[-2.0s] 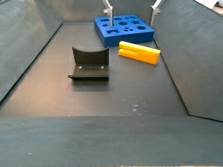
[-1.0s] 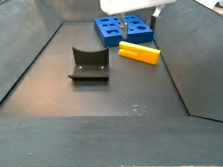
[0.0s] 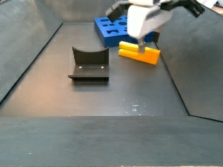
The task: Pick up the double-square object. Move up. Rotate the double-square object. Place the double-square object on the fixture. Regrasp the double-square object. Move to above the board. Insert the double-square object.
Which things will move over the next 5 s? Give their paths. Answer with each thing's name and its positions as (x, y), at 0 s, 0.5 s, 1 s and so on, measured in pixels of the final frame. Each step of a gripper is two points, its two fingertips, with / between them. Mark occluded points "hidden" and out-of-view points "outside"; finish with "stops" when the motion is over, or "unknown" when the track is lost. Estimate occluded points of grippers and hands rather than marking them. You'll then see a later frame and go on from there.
yellow two-pronged double-square block: (140, 53) (140, 53) (140, 53) (140, 53) (140, 53) (140, 49) (141, 44) (141, 47) (142, 54) (144, 57) (147, 57)
gripper: (142, 52)/(154, 42) (143, 59)/(153, 49) (146, 60)/(150, 56) (146, 61)/(149, 56) (145, 61)/(149, 56) (146, 57)/(150, 52) (148, 49)/(151, 44) (147, 57)/(151, 52) (149, 67)/(153, 61) (148, 67)/(155, 62) (146, 66)/(156, 63)

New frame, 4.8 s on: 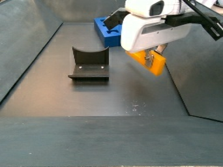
yellow two-pronged double-square block: (145, 57) (149, 56) (153, 56) (156, 56) (159, 57) (163, 58) (166, 61) (168, 64) (168, 67) (166, 69) (162, 70)
gripper: (147, 66)/(156, 63) (145, 65)/(157, 64) (145, 64)/(158, 65) (145, 63)/(157, 66) (146, 62)/(157, 67) (148, 61)/(155, 68) (149, 61)/(153, 68) (151, 61)/(151, 68) (153, 62)/(149, 67) (155, 62)/(147, 66) (157, 63)/(146, 65)

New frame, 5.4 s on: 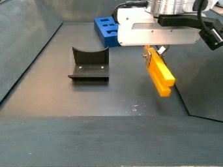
yellow two-pronged double-square block: (159, 71) (158, 75) (155, 81) (154, 83) stops
gripper: (157, 64)/(145, 65) (157, 68)/(145, 68) (155, 74)/(144, 75) (155, 75)/(143, 76) (155, 75)/(143, 76) (162, 72)/(136, 73) (164, 64)/(138, 64) (167, 54)/(140, 57) (163, 55)/(143, 63) (160, 53)/(146, 65) (155, 52)/(152, 67)

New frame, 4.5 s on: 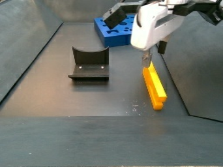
gripper: (160, 53)/(146, 65) (155, 52)/(152, 67) (150, 52)/(157, 67) (146, 52)/(162, 67) (143, 54)/(166, 65) (140, 55)/(168, 63) (139, 58)/(168, 60) (139, 60)/(167, 60) (139, 67)/(166, 67) (138, 72)/(164, 72) (137, 76)/(162, 76)

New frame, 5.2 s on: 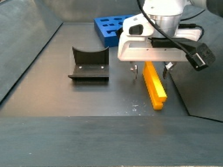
yellow two-pronged double-square block: (154, 84) (153, 85) (154, 79) (157, 71) (160, 61) (164, 50) (169, 37) (166, 27) (157, 25) (144, 25) (132, 21)
gripper: (137, 77)/(162, 77) (141, 79)/(157, 79) (144, 73)/(155, 73) (145, 66)/(158, 66) (146, 58)/(159, 58) (149, 48)/(162, 48) (152, 35)/(166, 36) (150, 26)/(165, 27) (139, 26)/(154, 26) (130, 26)/(144, 26) (120, 21)/(134, 22)

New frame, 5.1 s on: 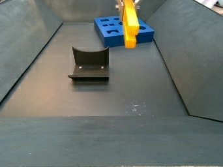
yellow two-pronged double-square block: (130, 20) (123, 19) (116, 19) (109, 20) (102, 20) (98, 22) (96, 27) (94, 36) (92, 45) (91, 50) (91, 50)
gripper: (119, 19)/(132, 20) (113, 13)/(126, 14) (107, 11)/(120, 11) (102, 9)/(115, 9) (96, 8)/(108, 8) (91, 8)/(103, 8) (89, 18)/(101, 18) (88, 35)/(99, 35) (87, 37)/(98, 37) (79, 33)/(104, 32) (76, 16)/(104, 15)

